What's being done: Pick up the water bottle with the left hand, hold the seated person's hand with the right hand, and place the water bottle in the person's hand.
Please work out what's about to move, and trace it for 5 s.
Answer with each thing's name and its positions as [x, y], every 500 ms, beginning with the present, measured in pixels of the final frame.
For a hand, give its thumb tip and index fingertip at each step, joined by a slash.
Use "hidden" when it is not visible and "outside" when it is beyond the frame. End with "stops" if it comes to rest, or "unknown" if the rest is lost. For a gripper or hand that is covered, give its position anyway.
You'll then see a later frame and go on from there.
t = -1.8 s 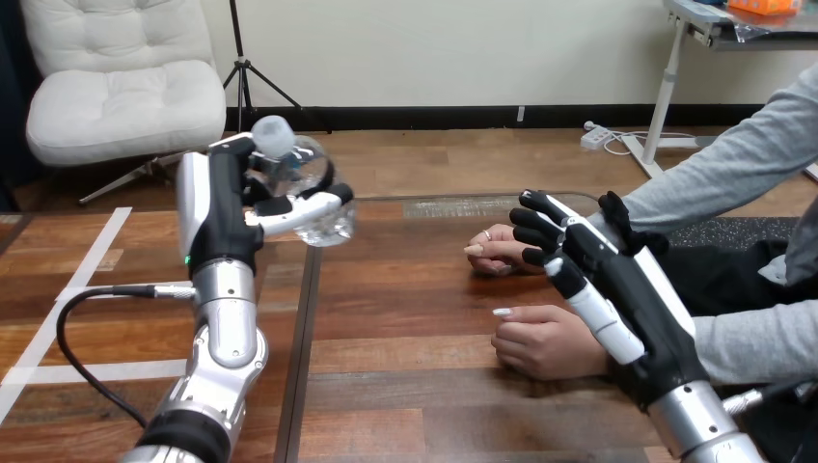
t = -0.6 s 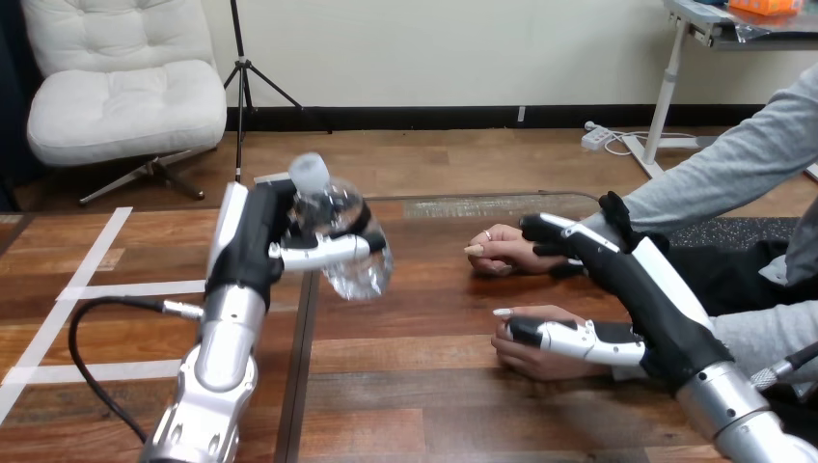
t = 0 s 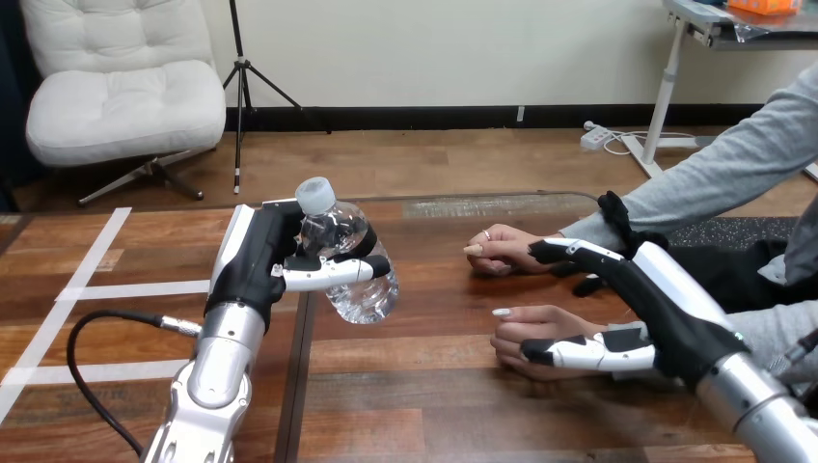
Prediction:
clear water bottle with black band: [350, 256] [353, 233] [355, 212] [355, 201] [356, 200] [358, 198] stops
left robot hand: [387, 265]/[345, 226] [392, 243]/[349, 202] [395, 224]/[351, 180] [395, 215]/[350, 170] [396, 214]/[351, 169] [397, 212]/[351, 168] [399, 211]/[353, 166] [399, 210]/[352, 165] stops
right robot hand: [523, 349]/[532, 249] [538, 338]/[545, 241] [553, 331]/[559, 235] [561, 336]/[567, 242] [562, 349]/[569, 258] [567, 356]/[574, 267] [571, 349]/[580, 263] [574, 357]/[579, 268] [576, 365]/[578, 272] [579, 372]/[576, 279] [584, 378]/[575, 287]
person's left hand: [493, 312]/[501, 331] [492, 313]/[499, 332] [490, 314]/[498, 333] [487, 316]/[496, 333] [484, 318]/[494, 335] [479, 324]/[491, 339] [474, 330]/[488, 343] stops

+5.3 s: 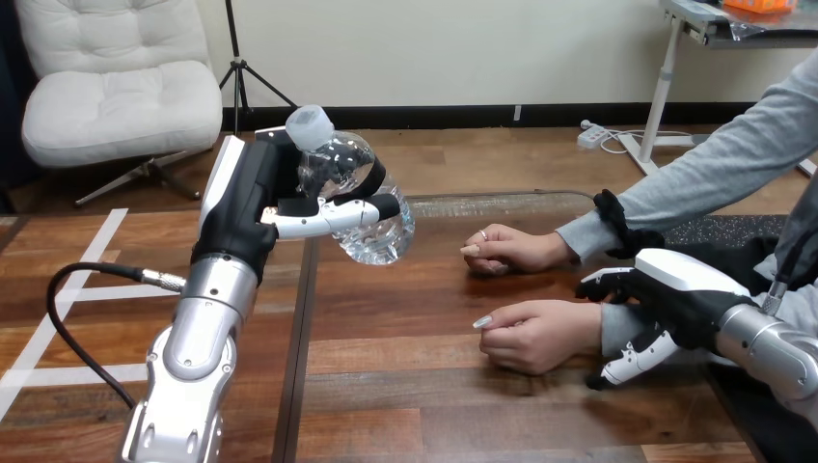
right robot hand: [589, 382]/[576, 292] [598, 390]/[582, 299] [604, 390]/[590, 303] [604, 387]/[599, 304] [603, 380]/[604, 300] [604, 369]/[609, 291] [604, 358]/[612, 282] [601, 351]/[612, 278] [598, 347]/[610, 275] [595, 341]/[608, 271] [592, 339]/[606, 268]
person's left hand: [474, 325]/[487, 338] [478, 326]/[489, 339] [477, 325]/[489, 338] [476, 320]/[488, 333] [479, 305]/[489, 320] [484, 282]/[493, 298] [489, 263]/[496, 279] [490, 254]/[496, 270] [485, 252]/[487, 270] [477, 254]/[467, 279] [472, 253]/[459, 284]

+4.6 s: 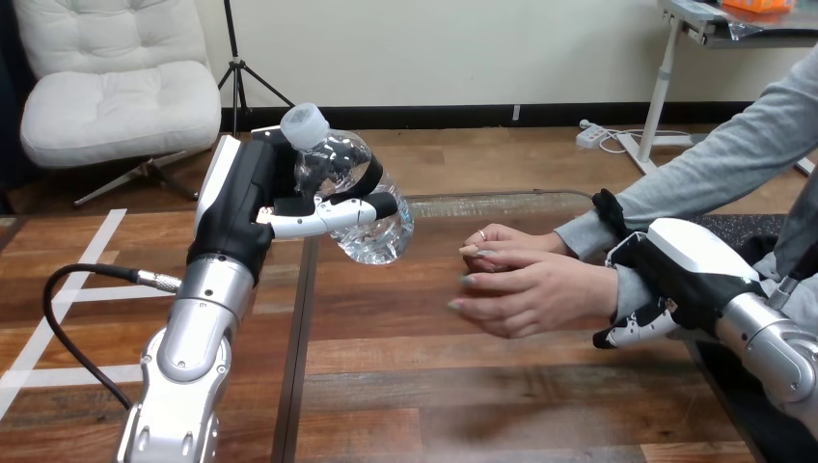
clear water bottle with black band: [353, 191] [353, 190] [354, 189] [363, 192] [375, 196] [386, 200] [418, 209] [435, 219] [448, 233] [458, 247] [461, 261]
left robot hand: [395, 203]/[345, 160] [396, 203]/[346, 159] [396, 202]/[346, 159] [405, 205]/[356, 161] [417, 209]/[369, 164] [428, 214]/[381, 166] [459, 226]/[413, 177] [475, 238]/[432, 187] [488, 253]/[448, 200] [498, 271]/[460, 212] [502, 290]/[465, 226]
right robot hand: [594, 340]/[607, 270] [591, 338]/[605, 268] [589, 337]/[604, 266] [585, 334]/[600, 263] [581, 331]/[597, 259] [578, 329]/[593, 256] [572, 326]/[588, 253] [570, 326]/[586, 253] stops
person's left hand: [476, 255]/[463, 280] [471, 253]/[459, 285] [466, 251]/[455, 289] [464, 245]/[452, 286] [462, 238]/[450, 280] [460, 231]/[449, 274] [463, 233]/[456, 280] [466, 236]/[463, 282] [468, 239]/[467, 284] [469, 246]/[461, 302] [469, 261]/[456, 324]

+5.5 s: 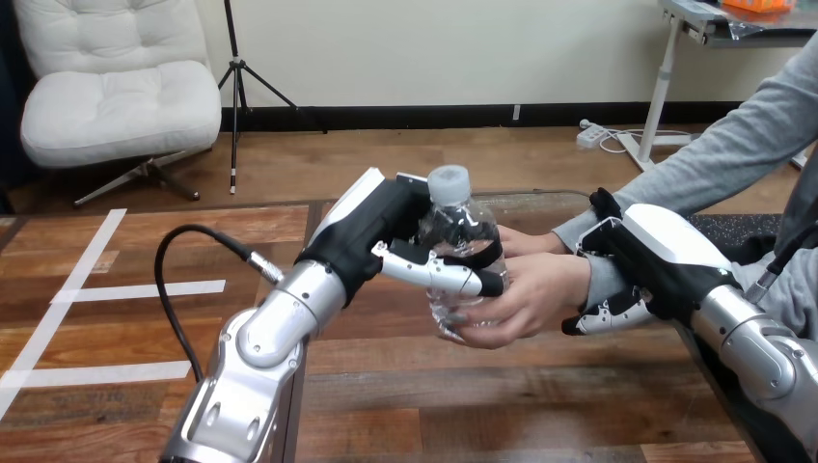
clear water bottle with black band: [463, 255] [467, 244] [469, 244] [470, 244] [471, 243] [474, 242] [477, 242] [478, 239] [478, 237] stops
left robot hand: [501, 285]/[468, 220] [506, 276]/[470, 208] [509, 276]/[473, 208] [510, 276]/[474, 208] [512, 274]/[474, 207] [511, 267]/[475, 202] [509, 249]/[475, 187] [504, 222]/[466, 164] [493, 198]/[457, 145] [485, 180]/[455, 134] [479, 167]/[455, 126]
person's left hand: [469, 258]/[455, 312] [470, 253]/[454, 299] [470, 253]/[455, 299] [472, 253]/[456, 298] [472, 252]/[458, 297] [474, 253]/[460, 298] [476, 255]/[462, 299] [476, 254]/[461, 296] [476, 252]/[460, 293] stops

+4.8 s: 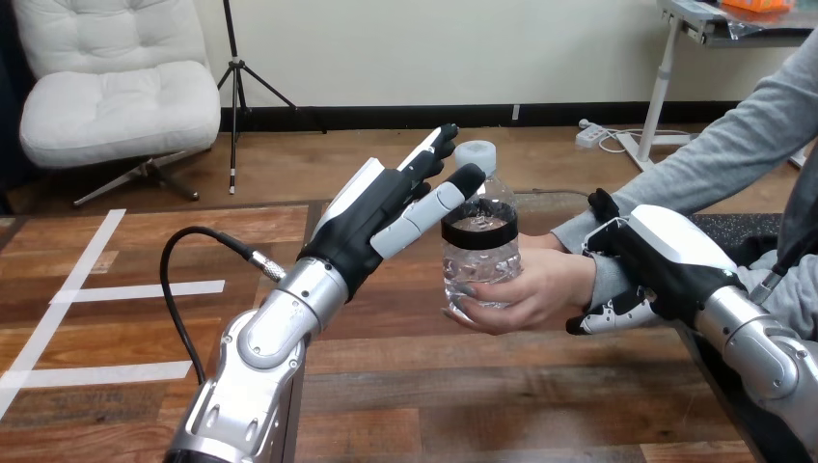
left robot hand: [482, 170]/[454, 127] [476, 161]/[458, 125] [470, 156]/[454, 124] [469, 156]/[456, 125] [469, 155]/[457, 126] [468, 155]/[459, 127] [467, 153]/[459, 128] [465, 153]/[458, 128] [437, 148]/[436, 119] [409, 143]/[414, 111] [378, 138]/[392, 104]
right robot hand: [566, 326]/[584, 255] [567, 326]/[585, 253] [567, 329]/[585, 252] [563, 327]/[579, 250] [558, 326]/[573, 247] [552, 322]/[564, 244] [546, 320]/[559, 240] [543, 317]/[557, 239] [556, 282]/[561, 218] [570, 247]/[565, 197] [584, 213]/[568, 176]
person's left hand: [476, 249]/[459, 288] [476, 248]/[458, 285] [474, 248]/[455, 287] [474, 246]/[453, 282] [473, 244]/[451, 278] [473, 243]/[450, 275] [473, 240]/[450, 272] [472, 240]/[449, 272] [473, 244]/[449, 275] [473, 247]/[449, 278] [475, 252]/[449, 283]

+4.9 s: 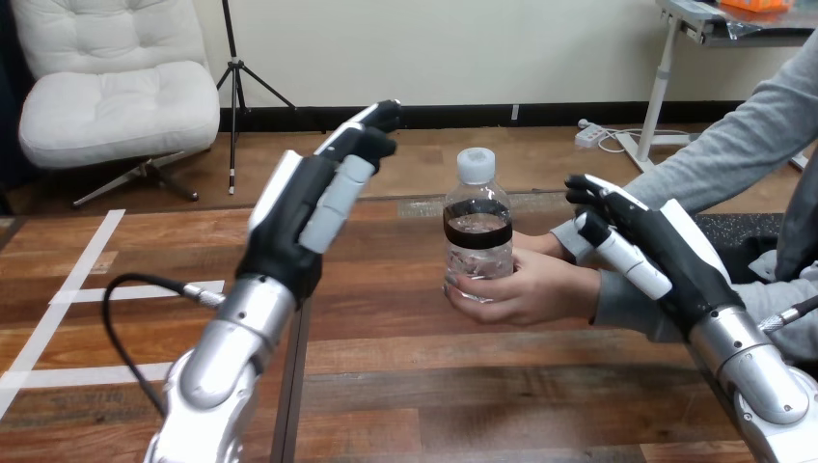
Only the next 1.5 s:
clear water bottle with black band: [478, 229] [483, 246] [486, 261] [486, 269]
left robot hand: [386, 138]/[396, 104] [345, 140]/[373, 104] [314, 157]/[351, 116] [304, 180]/[339, 136]
right robot hand: [580, 219]/[569, 180] [599, 192]/[567, 158] [615, 188]/[565, 150] [624, 205]/[564, 157]
person's left hand: [474, 249]/[449, 280] [480, 264]/[453, 295] [484, 277]/[457, 309] [486, 284]/[459, 315]

